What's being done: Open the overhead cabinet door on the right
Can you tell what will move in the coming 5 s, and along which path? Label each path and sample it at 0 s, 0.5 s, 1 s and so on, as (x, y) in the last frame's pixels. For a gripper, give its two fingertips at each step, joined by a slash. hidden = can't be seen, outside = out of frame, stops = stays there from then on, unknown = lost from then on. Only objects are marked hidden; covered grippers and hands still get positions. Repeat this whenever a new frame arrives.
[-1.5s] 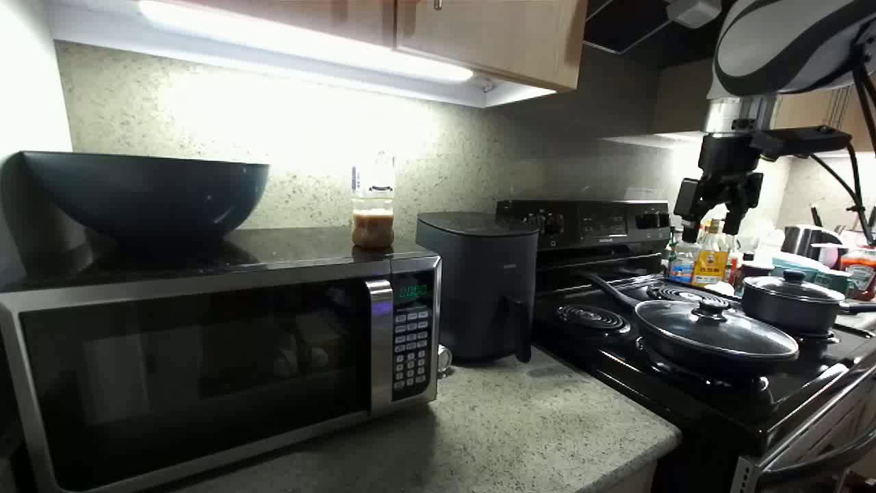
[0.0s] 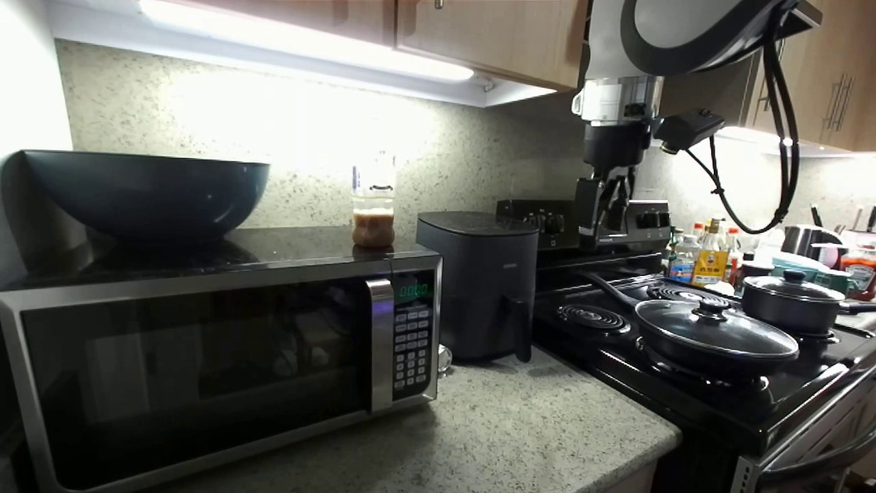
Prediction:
black robot gripper: (587, 248)/(616, 237) (550, 206)/(583, 197) (513, 164)/(549, 157) (481, 118)/(520, 117) (458, 64)/(501, 79) (460, 60)/(504, 74) outside outside outside outside outside

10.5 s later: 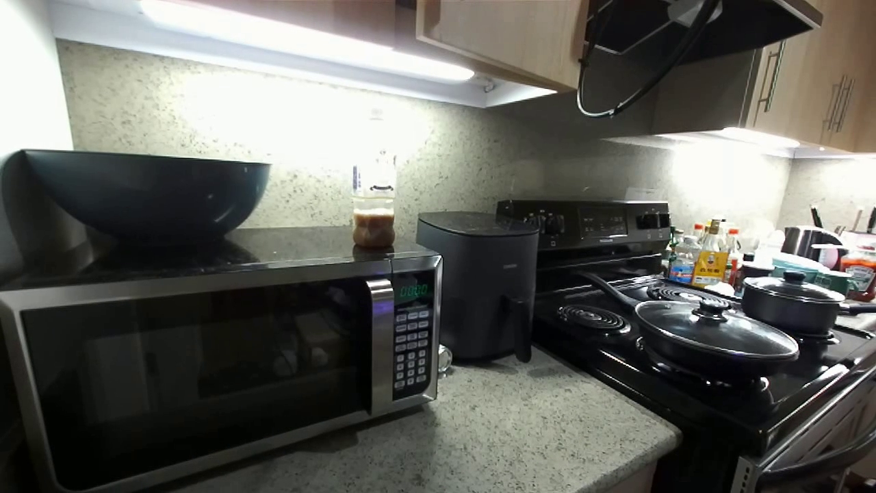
wooden cabinet door: (506, 30) (508, 30) (517, 29) (521, 29) (527, 29) (547, 27) (556, 27) (569, 27) (601, 27) (606, 27) (617, 27)

